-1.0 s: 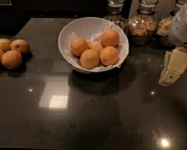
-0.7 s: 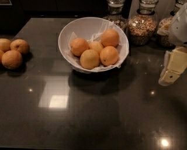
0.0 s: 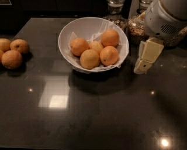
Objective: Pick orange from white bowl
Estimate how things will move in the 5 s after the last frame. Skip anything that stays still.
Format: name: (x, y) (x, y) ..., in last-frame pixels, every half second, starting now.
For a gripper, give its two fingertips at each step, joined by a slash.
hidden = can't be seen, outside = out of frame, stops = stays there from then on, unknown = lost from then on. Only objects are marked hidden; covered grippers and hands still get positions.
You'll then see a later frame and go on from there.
robot gripper: (138, 72)/(136, 21) (124, 68)/(123, 19) (118, 67)/(118, 20) (101, 61)/(106, 20) (93, 58)/(99, 20) (88, 58)/(95, 22) (83, 57)/(90, 23) (78, 56)/(84, 25) (78, 54)/(82, 25) (77, 51)/(79, 28) (77, 50)/(78, 30)

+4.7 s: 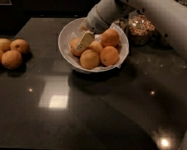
orange: (79, 47) (79, 47) (79, 47) (79, 47) (79, 47) (79, 47) (79, 47) (79, 47) (78, 46) (78, 44) (81, 41)
robot gripper: (77, 50)/(78, 29) (77, 51)/(78, 31) (77, 52)/(77, 33) (76, 52)/(76, 35) (75, 53)/(75, 37) (74, 55)/(75, 39) (74, 56)/(75, 40) (74, 56)/(75, 40) (74, 55)/(75, 40) (73, 53)/(75, 37) (77, 50)/(78, 33)

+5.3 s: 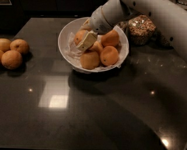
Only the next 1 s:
orange: (84, 39) (95, 35) (107, 32)
robot gripper: (79, 49)/(80, 30) (91, 46)/(91, 26) (103, 44)/(102, 22)

